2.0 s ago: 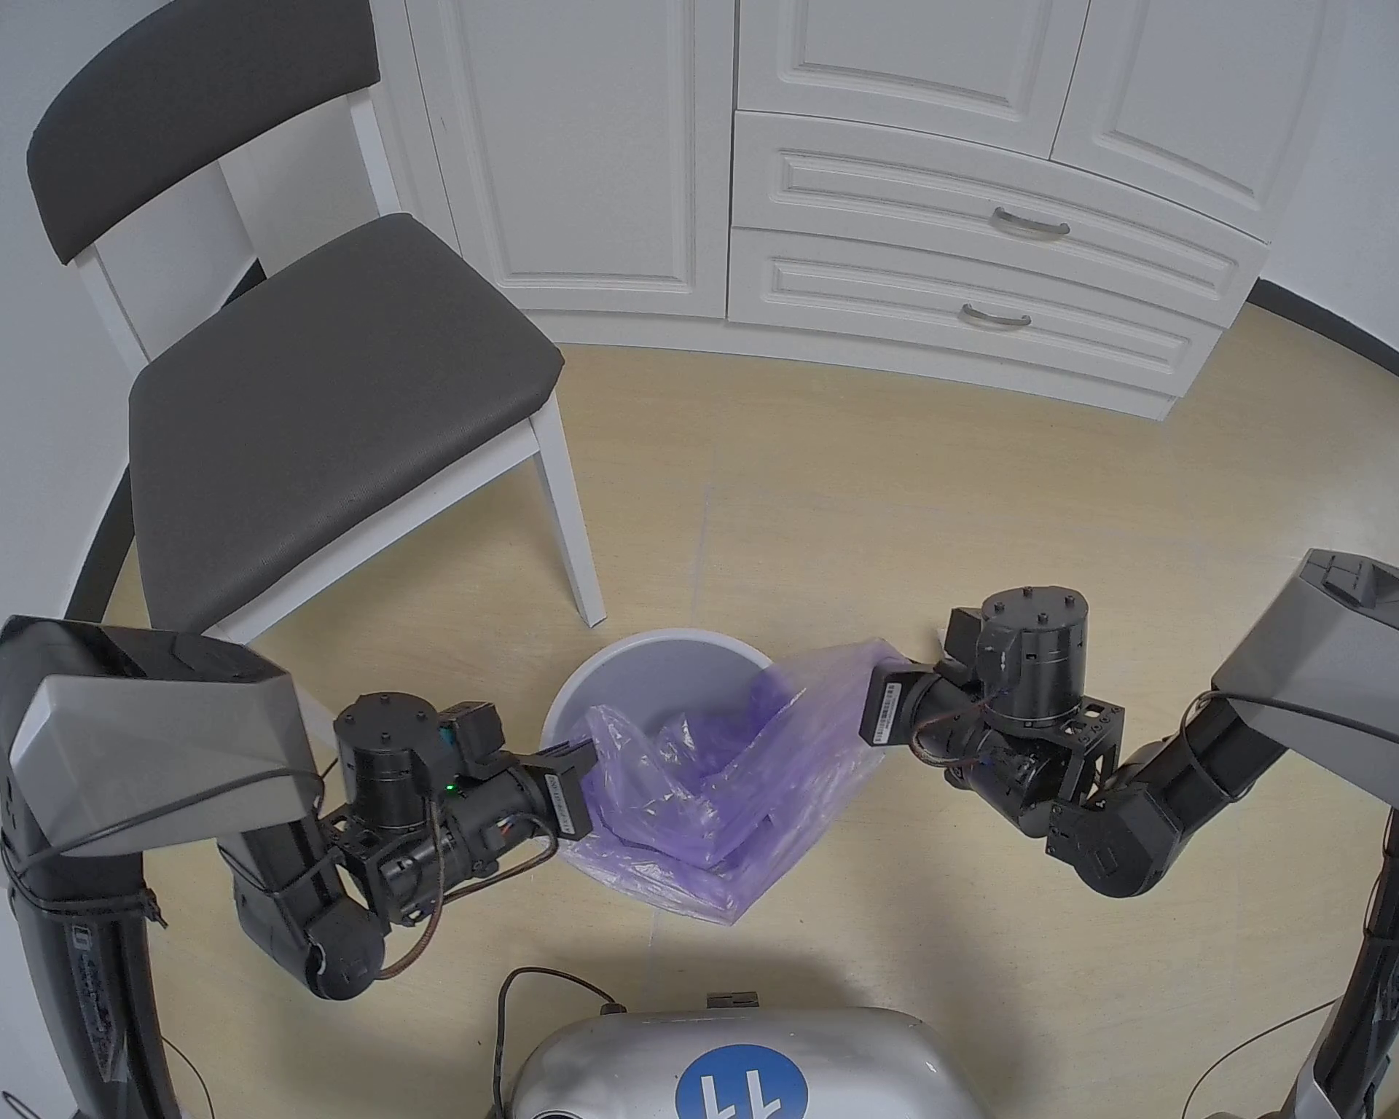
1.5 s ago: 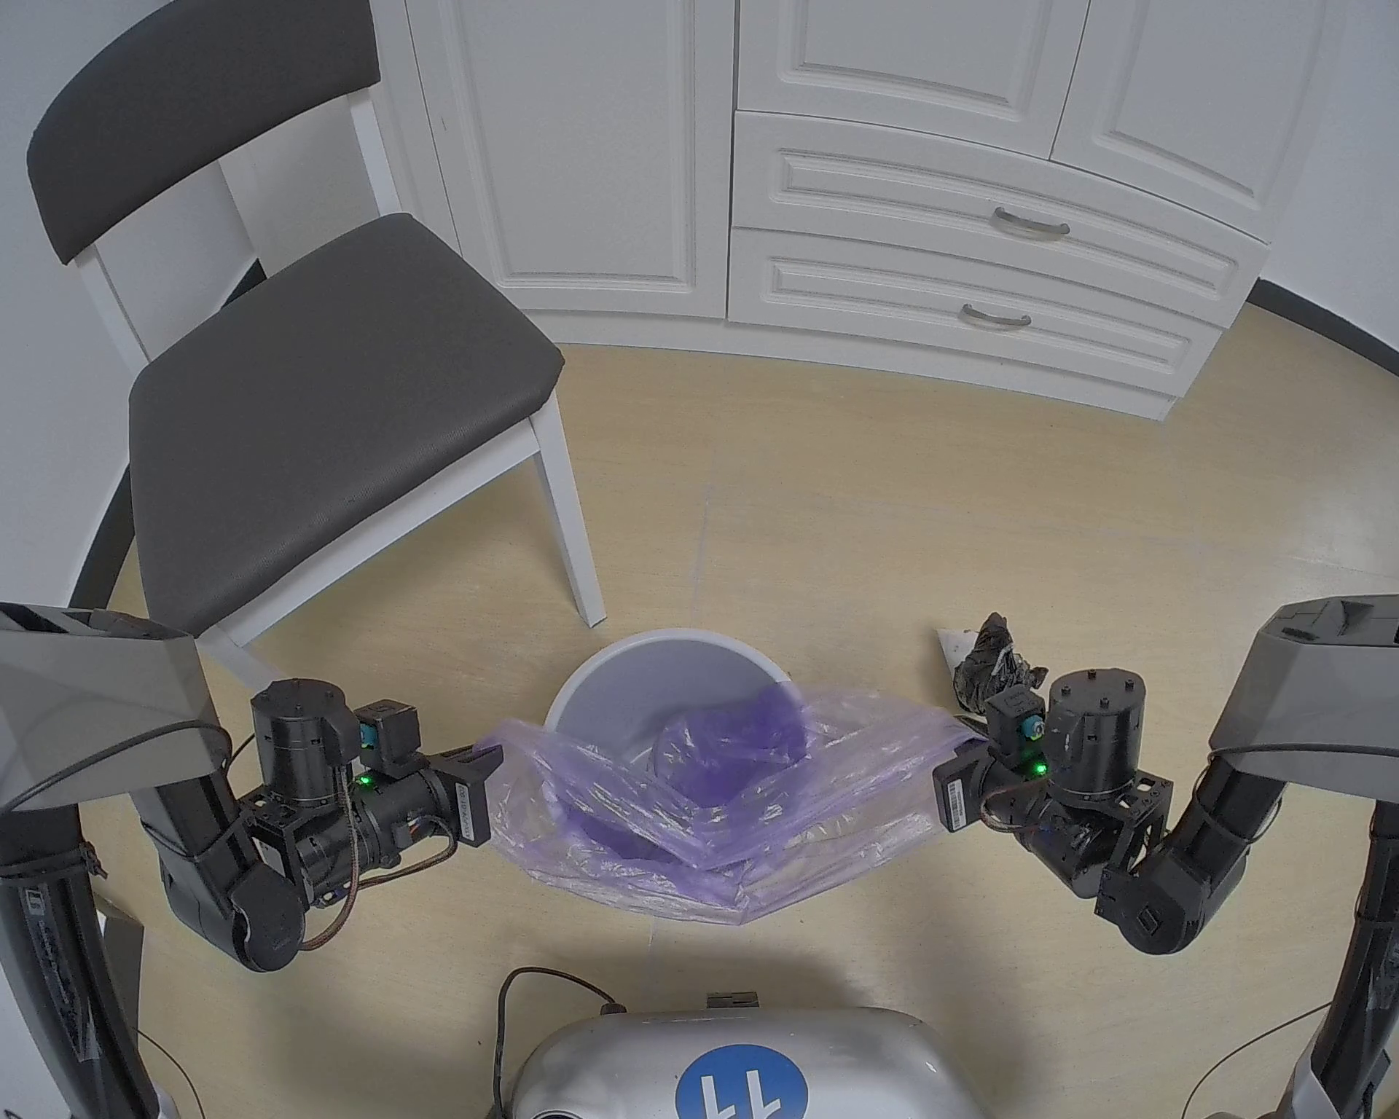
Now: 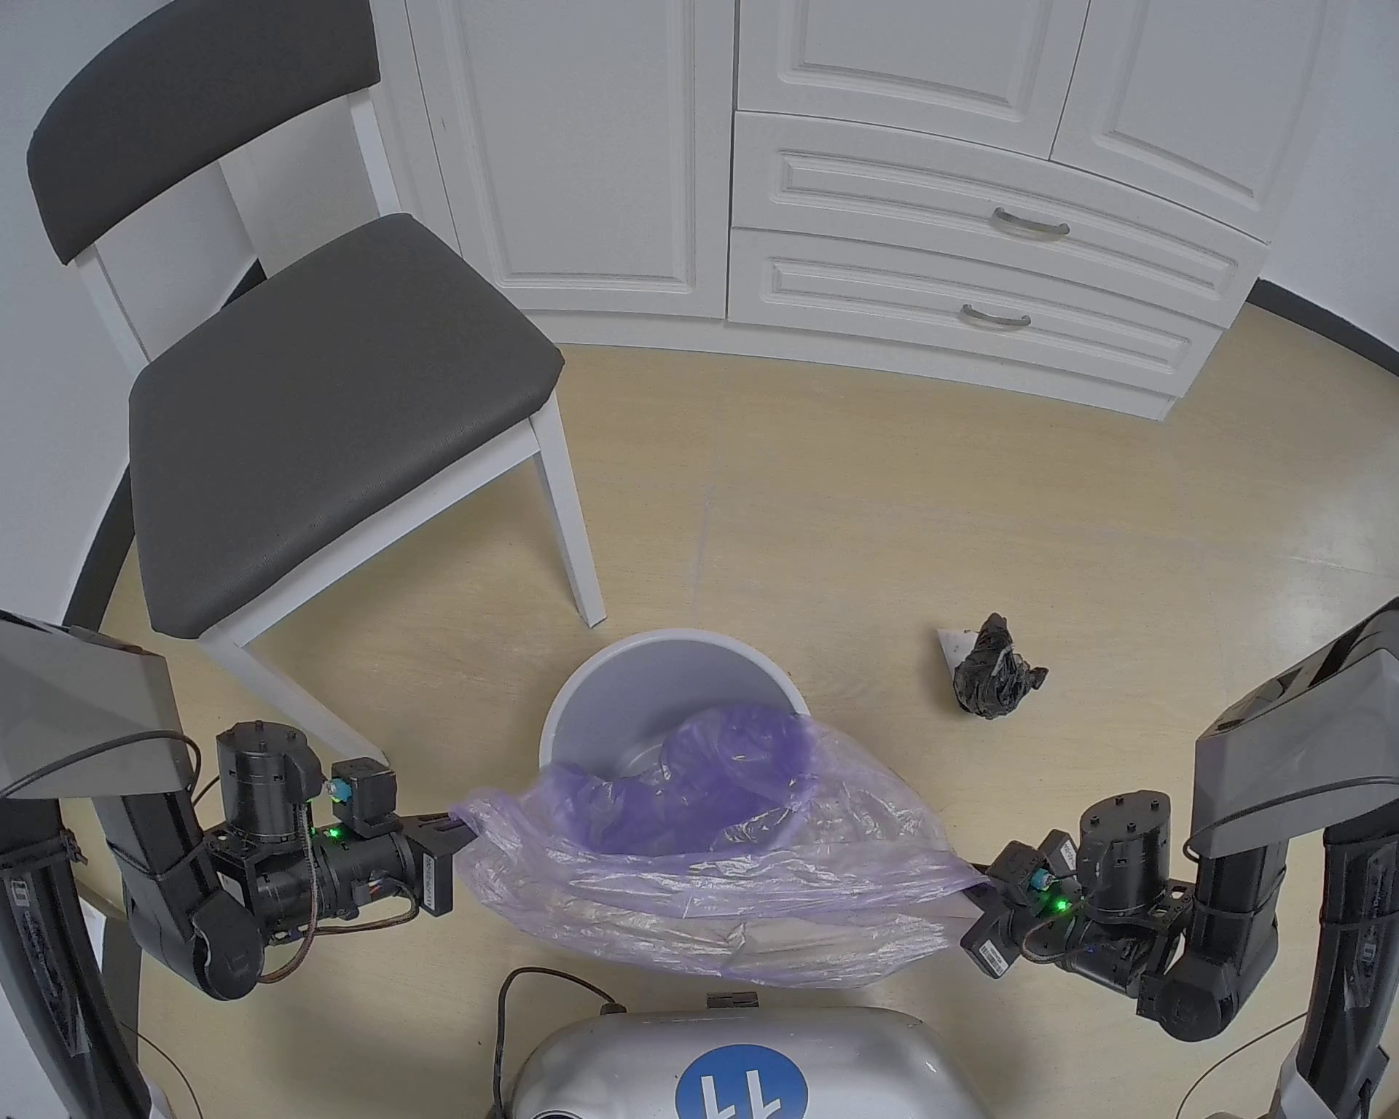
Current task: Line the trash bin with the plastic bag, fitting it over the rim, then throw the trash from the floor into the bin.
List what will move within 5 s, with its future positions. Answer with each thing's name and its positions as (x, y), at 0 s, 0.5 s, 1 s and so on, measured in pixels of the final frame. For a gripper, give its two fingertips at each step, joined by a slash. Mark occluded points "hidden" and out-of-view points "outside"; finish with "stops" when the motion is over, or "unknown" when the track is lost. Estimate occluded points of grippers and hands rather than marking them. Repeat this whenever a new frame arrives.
purple plastic bag: (717, 852) (714, 855) (701, 852) (686, 846) (686, 845) (686, 837) (685, 823) (689, 809) (692, 811) (699, 834) (720, 838)
robot's left gripper: (474, 822)/(479, 824) (474, 833)/(479, 836) (472, 837)/(477, 840) (473, 845)/(478, 847) (474, 846)/(478, 849) (481, 863)/(486, 865) (476, 826)/(481, 828) (474, 764)/(479, 765) (481, 752)/(486, 753) (486, 756)/(491, 757) (485, 764)/(490, 765)
robot's right gripper: (960, 880)/(963, 876) (962, 887)/(966, 882) (888, 908)/(892, 904) (843, 934)/(845, 930) (840, 927)/(843, 923) (839, 915)/(842, 911) (857, 832)/(861, 829) (869, 793)/(873, 791) (884, 825)/(888, 822) (849, 882)/(906, 812) (936, 870)/(958, 808)

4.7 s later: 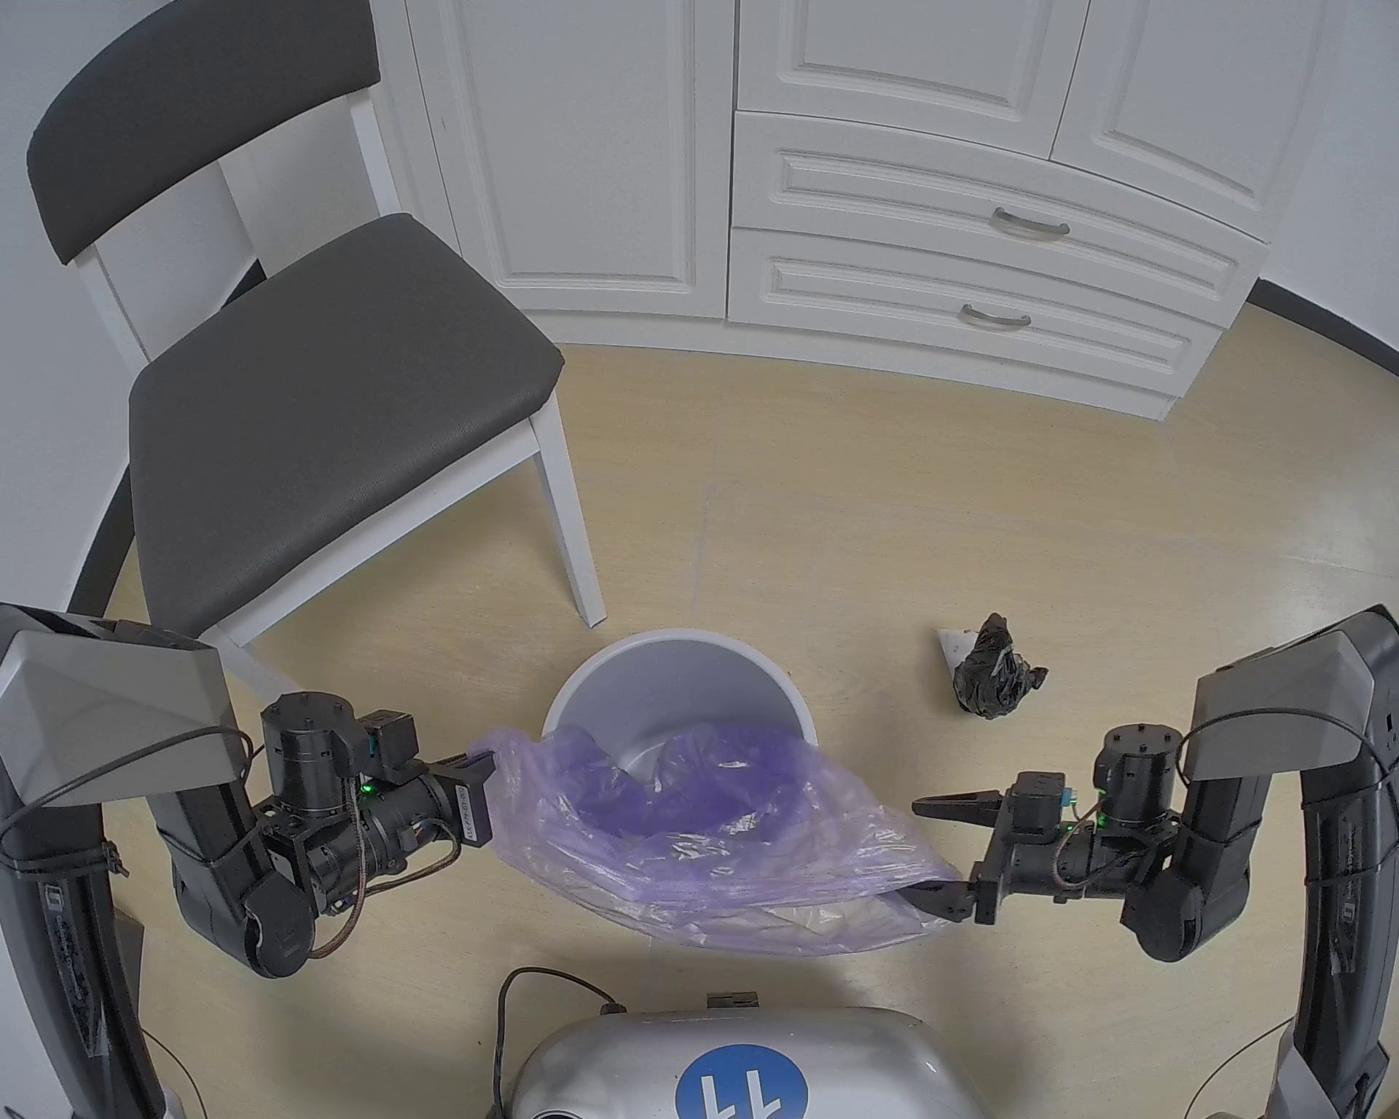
purple plastic bag: (704, 841) (730, 835) (725, 828) (719, 820) (715, 818) (713, 820) (708, 821) (706, 820) (705, 820) (702, 822) (687, 788)
robot's left gripper: (486, 757)/(491, 758) (477, 769)/(482, 769) (461, 772)/(466, 772) (452, 771)/(457, 772) (455, 771)/(460, 772) (464, 765)/(469, 766) (463, 749)/(468, 750) (421, 741)/(510, 760) (392, 727)/(476, 753) (385, 716)/(470, 743) (381, 710)/(466, 735)
robot's right gripper: (880, 889)/(918, 815) (944, 866)/(966, 806) (953, 860)/(976, 802) (979, 834)/(1005, 779) (1011, 769)/(1036, 723) (899, 733)/(971, 678) (789, 762)/(886, 684) (689, 841)/(770, 722) (695, 878)/(755, 759) (671, 880)/(725, 771) (666, 709)/(670, 704)

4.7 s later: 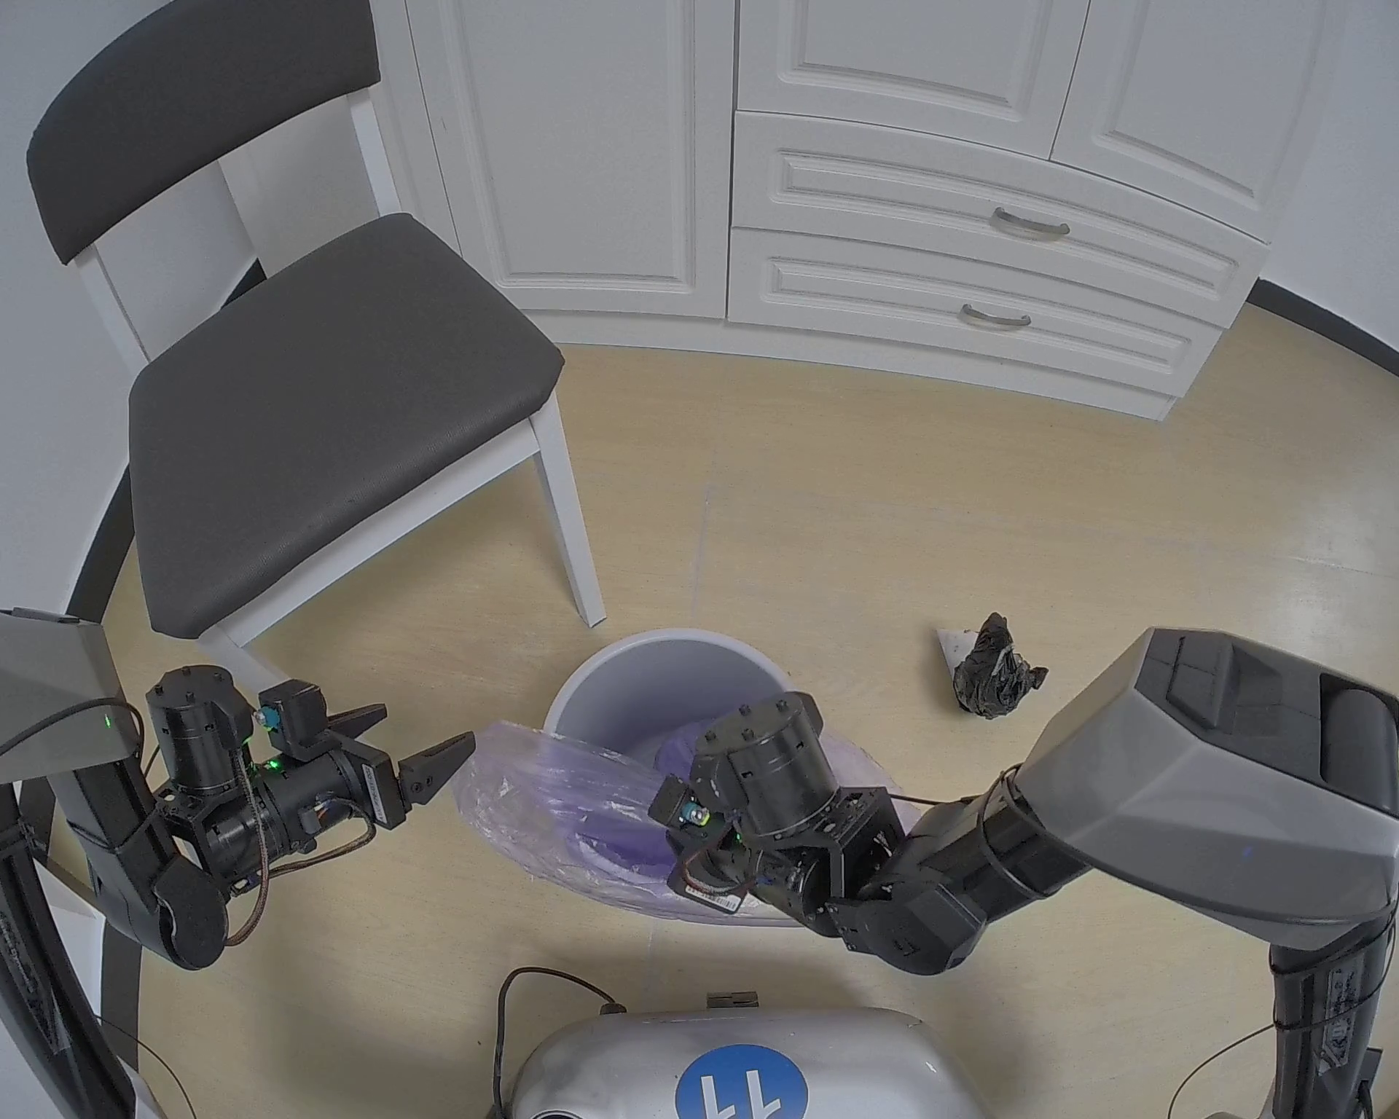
purple plastic bag: (702, 822) (678, 765) (691, 728) (690, 734) (689, 741) (689, 743) (689, 743) (690, 744) (697, 745) stops
robot's left gripper: (383, 713)/(468, 738) (381, 709)/(466, 734) (378, 698)/(464, 725) (378, 698)/(464, 725) (379, 702)/(465, 729) (398, 723)/(485, 754) (435, 723)/(530, 742) (441, 717)/(538, 736) (442, 716)/(539, 734) (452, 718)/(550, 733) (442, 719)/(538, 728)
robot's right gripper: (675, 832)/(705, 777) (656, 616)/(660, 611) (701, 535)/(705, 532) (723, 524)/(738, 513) (704, 665)/(784, 576) (747, 707)/(875, 665) (747, 744)/(871, 765) (749, 739)/(865, 751) (815, 686)/(917, 709) (827, 648)/(926, 677) (835, 659)/(929, 687)

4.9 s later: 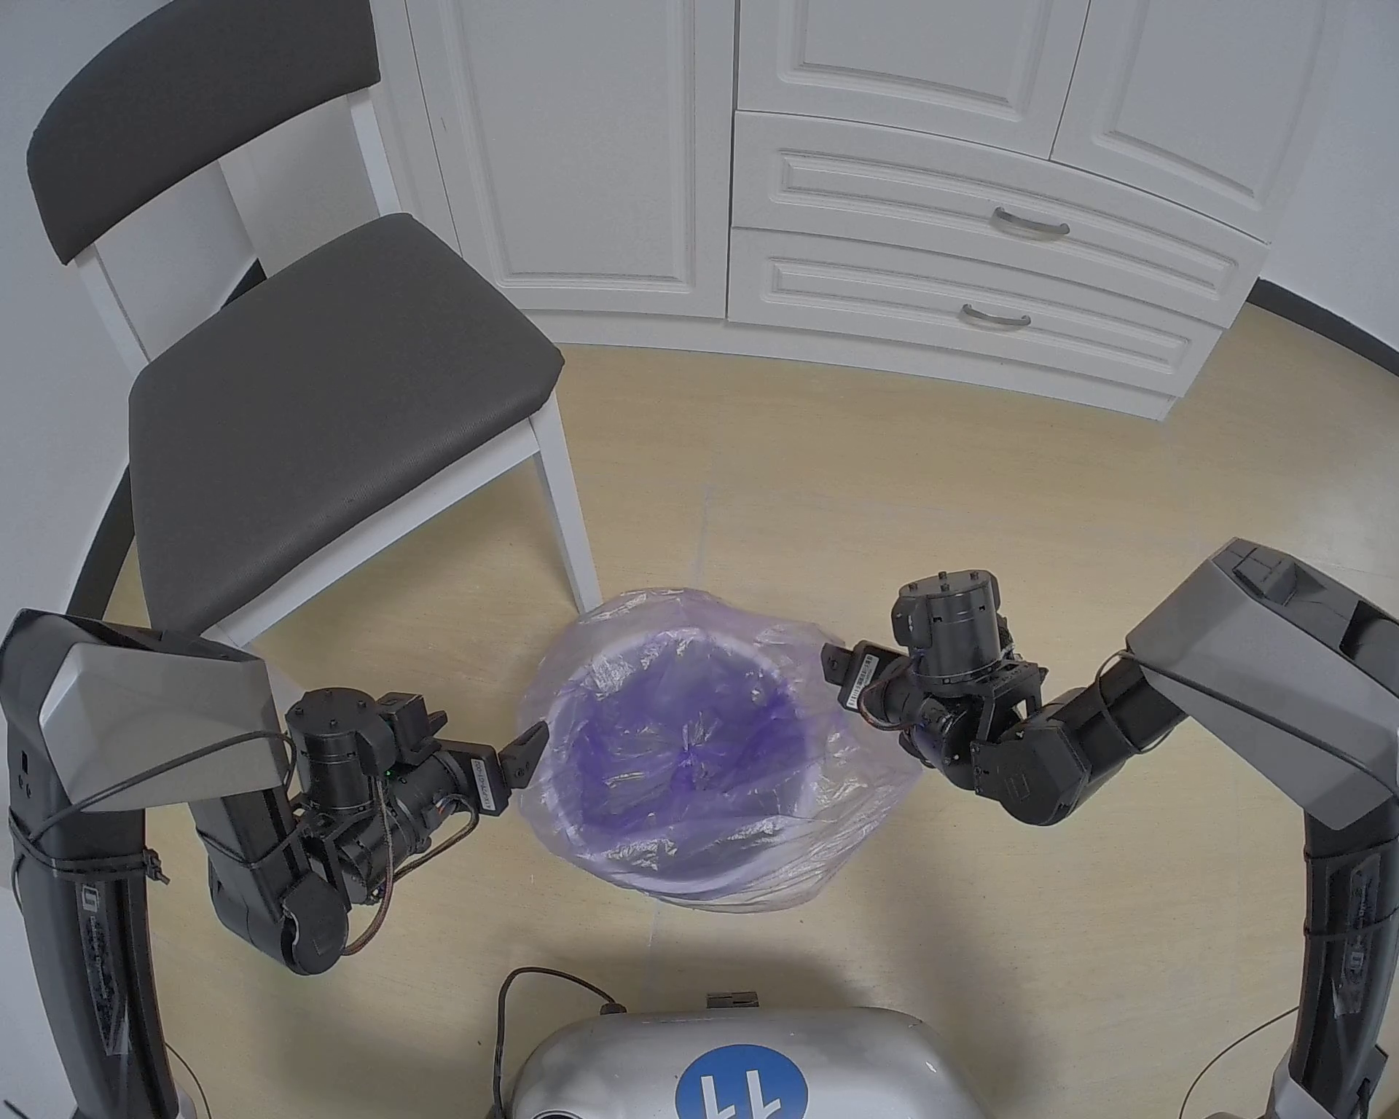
purple plastic bag: (704, 750) (697, 772) (693, 772) (689, 772) stops
robot's left gripper: (443, 719)/(539, 728) (438, 722)/(534, 731) (438, 725)/(533, 734) (482, 760)/(584, 778) (481, 805)/(586, 838) (460, 818)/(563, 858) (459, 826)/(557, 864) (462, 821)/(556, 843) (465, 821)/(559, 845) (457, 806)/(552, 834) (440, 778)/(536, 805)
robot's right gripper: (833, 652)/(928, 681) (832, 713)/(923, 735) (835, 718)/(926, 737) (825, 749)/(939, 736) (800, 772)/(920, 738) (806, 807)/(923, 764) (806, 818)/(922, 773) (798, 823)/(913, 778) (739, 817)/(857, 775) (687, 816)/(801, 762) (672, 797)/(767, 730)

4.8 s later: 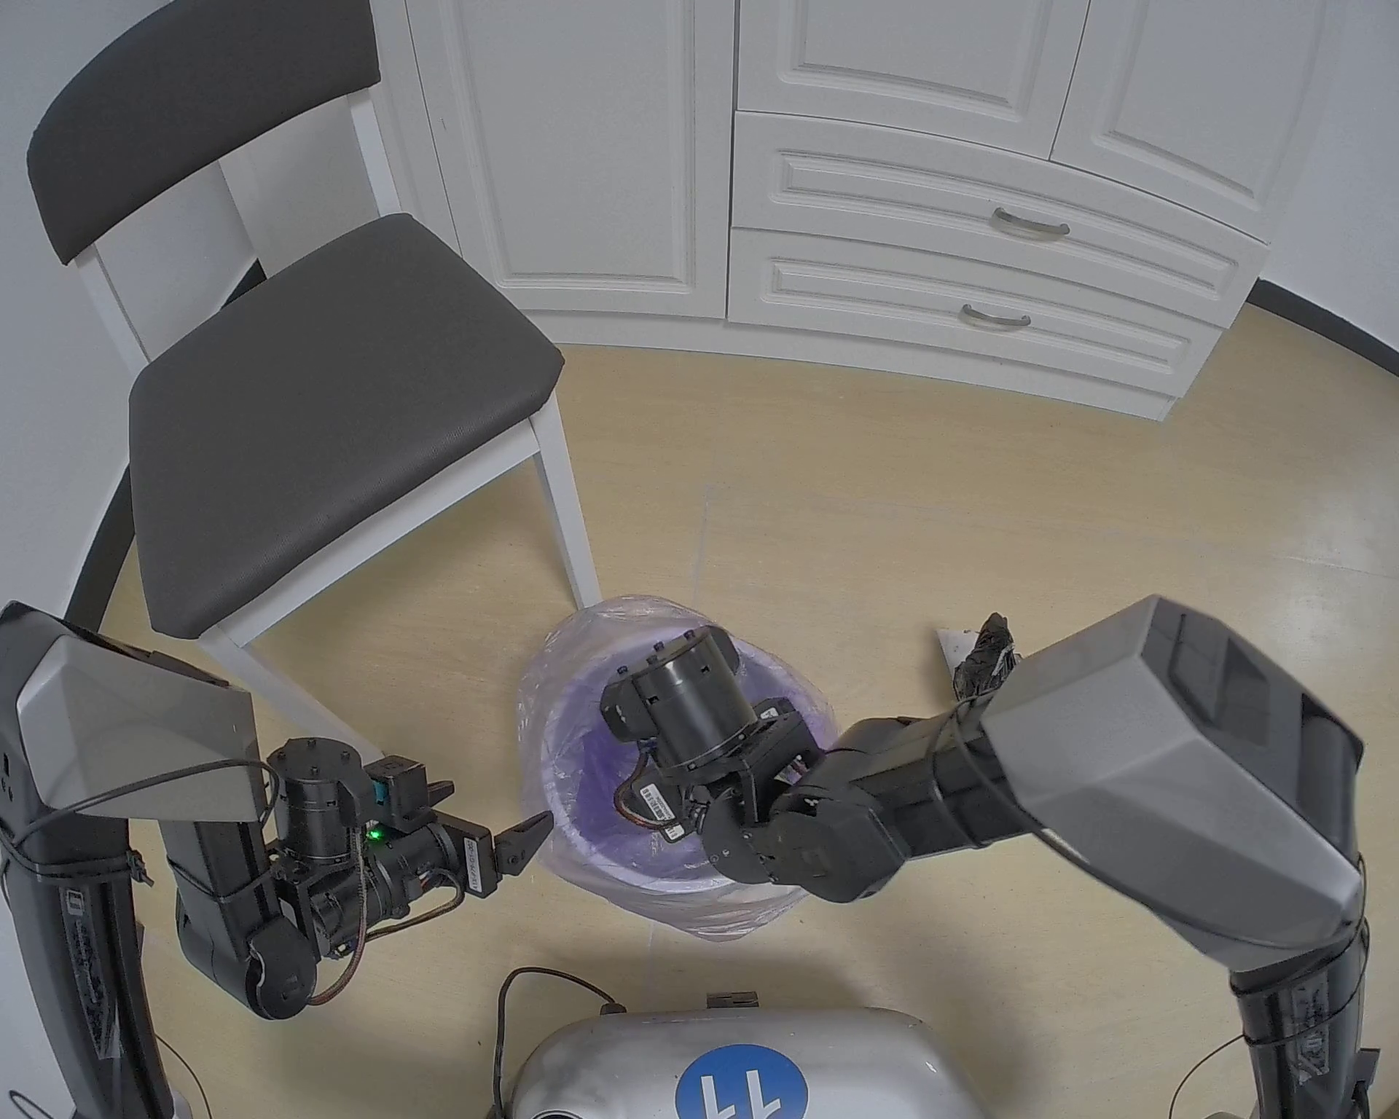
robot's left gripper: (450, 791)/(545, 819) (434, 768)/(530, 795) (432, 765)/(528, 792) (432, 764)/(528, 791) (427, 758)/(523, 784) (410, 740)/(505, 763) stops
robot's right gripper: (651, 775)/(756, 711) (725, 844)/(814, 768) (752, 890)/(840, 807) (726, 901)/(813, 826) (749, 906)/(840, 822) (688, 825)/(786, 751) (711, 868)/(801, 790) (718, 896)/(803, 818) (704, 906)/(791, 823) (704, 917)/(787, 835) (714, 911)/(796, 834)

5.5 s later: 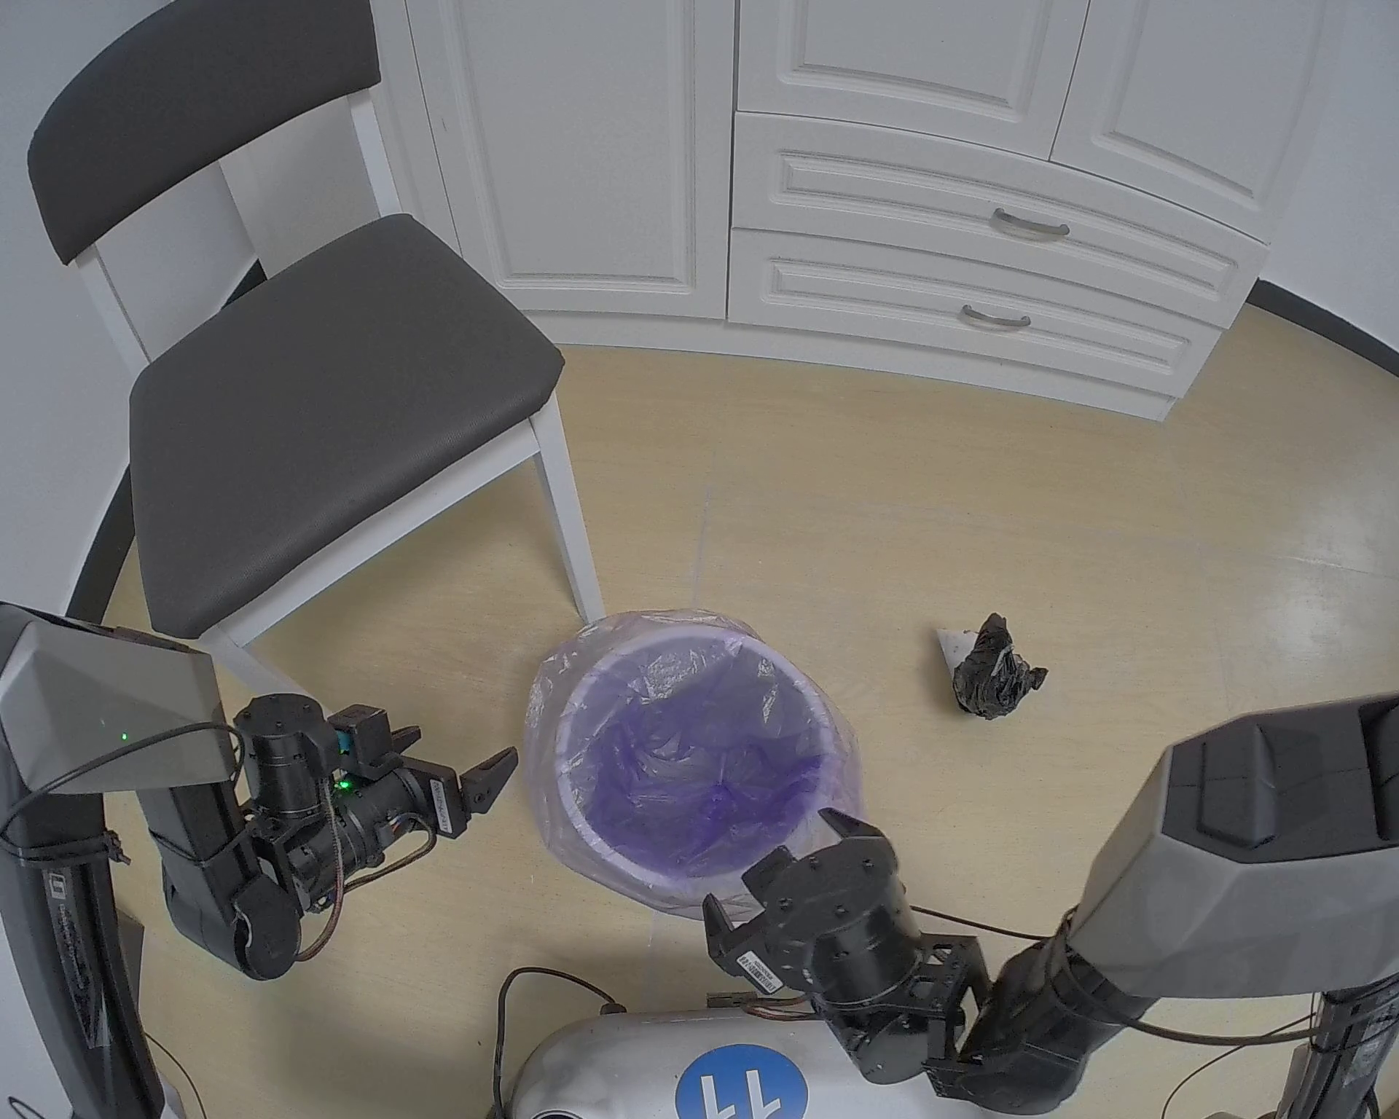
robot's left gripper: (416, 734)/(509, 753) (448, 683)/(536, 693) (493, 705)/(574, 711) (505, 698)/(583, 702) (459, 678)/(537, 687) (464, 628)/(549, 650) (512, 617)/(604, 645) (556, 651)/(646, 691) (537, 644)/(626, 675) (548, 658)/(637, 685) (545, 657)/(635, 686)
robot's right gripper: (717, 898)/(825, 817) (802, 770)/(929, 717) (876, 717)/(997, 677) (886, 732)/(996, 695) (883, 747)/(990, 709) (882, 738)/(992, 698) (903, 797)/(1012, 754) (900, 745)/(1011, 714) (900, 738)/(1010, 710) (874, 751)/(987, 720) (776, 776)/(887, 754)

